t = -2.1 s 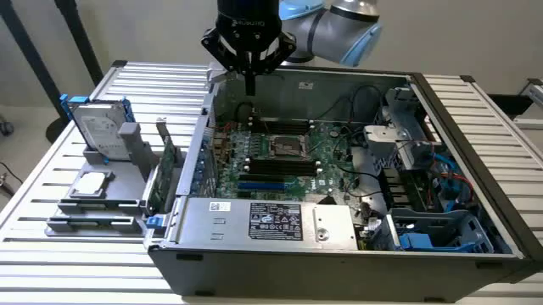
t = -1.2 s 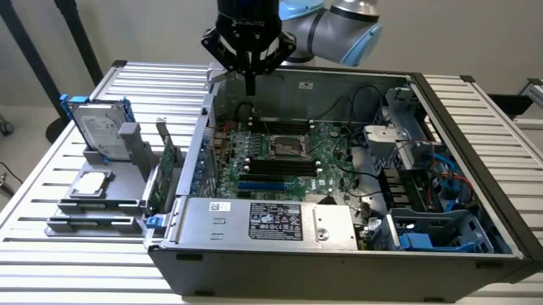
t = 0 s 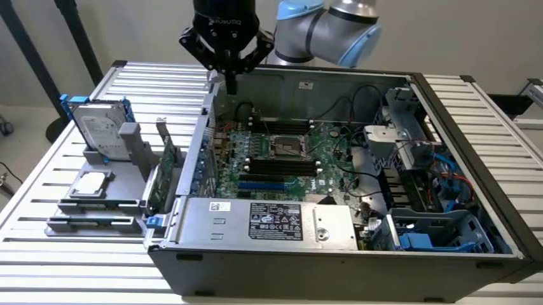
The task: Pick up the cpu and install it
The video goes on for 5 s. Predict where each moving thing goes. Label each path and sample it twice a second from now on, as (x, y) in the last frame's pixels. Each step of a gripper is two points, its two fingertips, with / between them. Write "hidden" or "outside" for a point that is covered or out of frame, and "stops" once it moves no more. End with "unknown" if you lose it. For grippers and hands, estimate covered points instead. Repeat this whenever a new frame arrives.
gripper: (234, 92)/(233, 92) (219, 91)/(219, 91) (204, 91)/(204, 91) (189, 91)/(189, 91) (174, 90)/(173, 90) (159, 90)/(158, 90) (143, 90)/(143, 90) (129, 90)/(128, 90) (114, 91)/(113, 91) (99, 91)/(98, 91) (83, 92)/(83, 92)

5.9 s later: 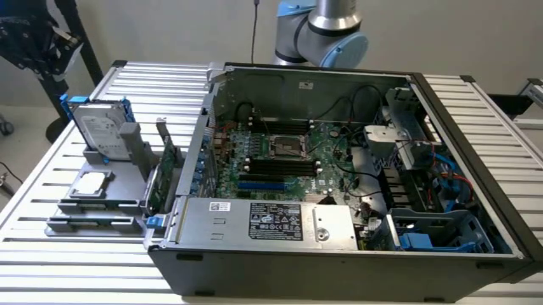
gripper: (62, 92)/(62, 92) (60, 91)/(60, 91) (62, 89)/(62, 89) (64, 88)/(64, 88) (64, 88)/(64, 88) (64, 88)/(64, 88) (64, 88)/(64, 88) (66, 88)/(63, 88) (73, 89)/(55, 88) (80, 92)/(47, 91) (79, 97)/(43, 96)

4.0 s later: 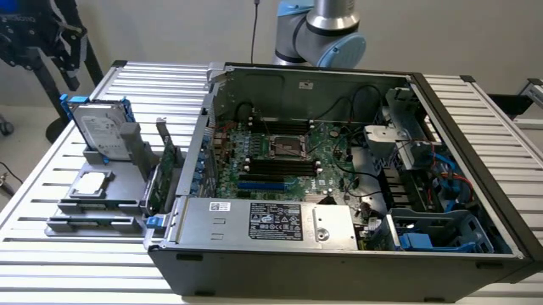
gripper: (73, 89)/(55, 88) (80, 92)/(47, 91) (79, 97)/(43, 96) (77, 104)/(41, 103) (76, 112)/(40, 112) (75, 121)/(40, 121) (77, 127)/(41, 127) (79, 132)/(44, 132) (81, 137)/(46, 137) (83, 142)/(48, 142) (85, 147)/(51, 147)

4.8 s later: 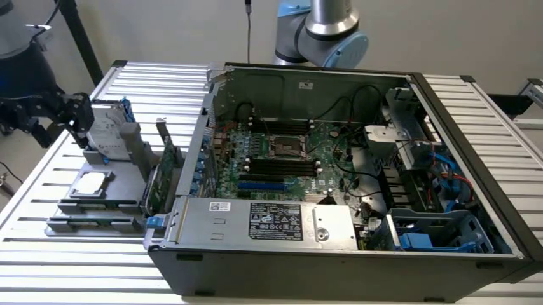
gripper: (84, 145)/(50, 145) (86, 150)/(53, 150) (89, 154)/(56, 154) (92, 158)/(59, 157) (94, 161)/(62, 161) (96, 164)/(64, 164) (98, 167)/(67, 167) (99, 170)/(69, 170) (101, 173)/(70, 173) (102, 176)/(72, 176) (104, 179)/(74, 179)

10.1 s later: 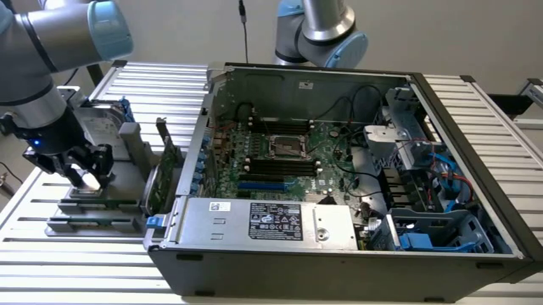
silver square CPU: (91, 183) (90, 182) (88, 179) (85, 175) (81, 169) (76, 162) (72, 153) (70, 144) (69, 135) (69, 126) (75, 117)
gripper: (104, 184)/(81, 184) (103, 183)/(80, 183) (102, 181)/(79, 181) (101, 177)/(77, 177) (97, 171)/(73, 171) (94, 163)/(68, 163) (91, 155)/(65, 155) (89, 146)/(61, 146) (87, 137)/(59, 136) (88, 127)/(59, 126) (95, 117)/(64, 117)

